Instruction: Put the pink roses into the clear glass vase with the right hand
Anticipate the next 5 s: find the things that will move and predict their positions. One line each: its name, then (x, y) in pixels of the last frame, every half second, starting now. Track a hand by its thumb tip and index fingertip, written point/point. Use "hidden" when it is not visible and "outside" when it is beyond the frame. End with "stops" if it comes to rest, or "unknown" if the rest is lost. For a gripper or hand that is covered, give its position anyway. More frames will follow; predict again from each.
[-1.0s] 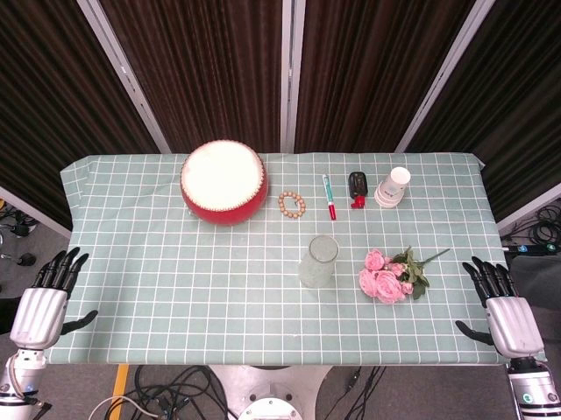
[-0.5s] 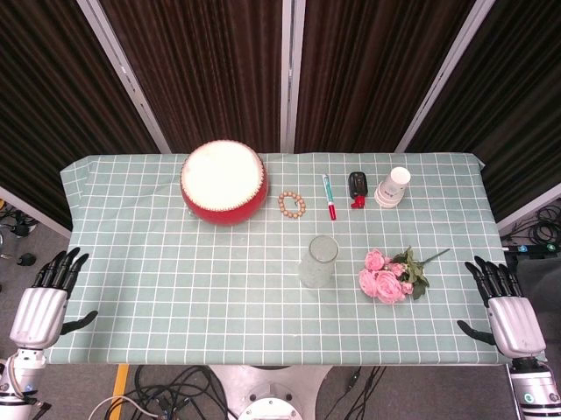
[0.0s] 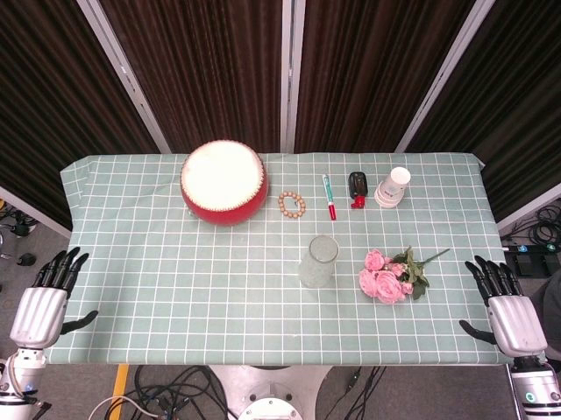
pink rose bouquet: (395, 276) (395, 276) (395, 276) (395, 276) (396, 276) (398, 275) (404, 273) (411, 258) (402, 227) (362, 218) (359, 229)
right robot hand: (460, 321)/(466, 262) (466, 319)/(460, 260) (433, 307)/(417, 253) (411, 298)/(392, 247) (405, 293)/(383, 245) (406, 288)/(387, 245) (412, 284)/(399, 249) (427, 267)/(412, 220) (408, 228)/(388, 187) (364, 228)/(350, 178) (356, 241)/(338, 198)

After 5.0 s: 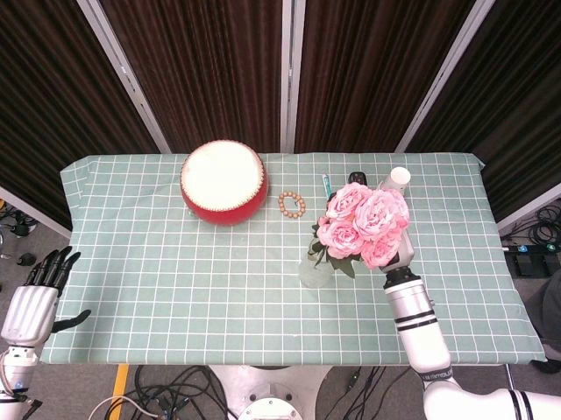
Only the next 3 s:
pink rose bouquet: (359, 229) (370, 232) (362, 228) (345, 230) (330, 231) (327, 226) (340, 227)
right robot hand: (356, 241)/(338, 198) (364, 245)/(350, 210) (357, 242)/(342, 209) (342, 245)/(330, 213) (328, 251)/(324, 215) (330, 255)/(345, 202) (355, 259)/(373, 204)

